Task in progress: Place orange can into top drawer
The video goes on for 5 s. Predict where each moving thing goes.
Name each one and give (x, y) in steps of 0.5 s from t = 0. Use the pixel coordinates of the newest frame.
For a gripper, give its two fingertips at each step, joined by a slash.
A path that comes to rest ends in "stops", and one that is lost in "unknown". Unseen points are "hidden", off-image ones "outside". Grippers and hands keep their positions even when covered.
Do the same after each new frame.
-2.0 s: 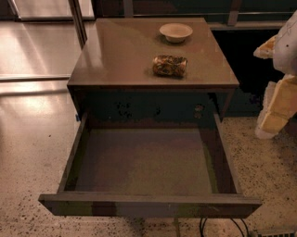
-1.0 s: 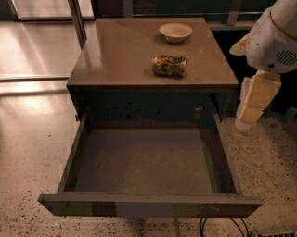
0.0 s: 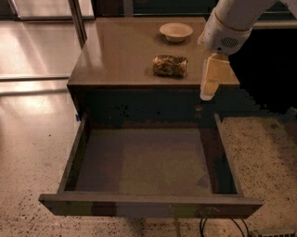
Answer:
orange can: (170, 66) (170, 66) (170, 66) (170, 66) (170, 66) (170, 66) (170, 66) (168, 68) (168, 69) (170, 69) (176, 63)
robot gripper: (205, 99)/(198, 42) (196, 92)/(192, 42) (181, 90)/(180, 47) (180, 89)/(178, 46) (177, 88)/(175, 48) (174, 89)/(171, 50) (170, 90)/(167, 53) (166, 90)/(164, 57) (164, 88)/(163, 60) (166, 85)/(165, 62) (171, 81)/(169, 58)

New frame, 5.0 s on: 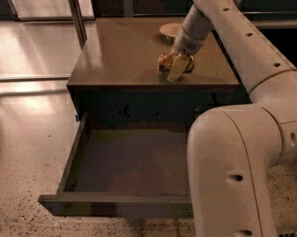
orange can: (176, 63) (174, 57) (171, 51) (167, 49) (162, 55) (158, 58) (157, 58) (157, 65) (161, 78) (163, 89) (161, 97)
robot gripper: (171, 81)/(169, 58) (168, 74)/(166, 52) (165, 67)/(162, 47) (161, 65)/(157, 45) (155, 70)/(152, 51) (152, 74)/(149, 54) (152, 75)/(148, 55) (152, 85)/(147, 62) (156, 98)/(151, 73) (157, 110)/(153, 84) (155, 117)/(151, 91)

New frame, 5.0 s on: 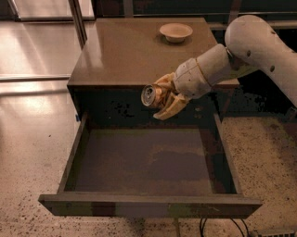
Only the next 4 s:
orange can: (161, 97) (157, 117) (151, 133) (150, 142) (149, 150) (152, 155) (155, 158) stops
robot gripper: (155, 117)/(151, 91) (151, 135)/(148, 112) (146, 150)/(142, 128) (144, 158)/(141, 137) (142, 166)/(140, 146) (145, 170)/(143, 150) (147, 171)/(146, 152) stops

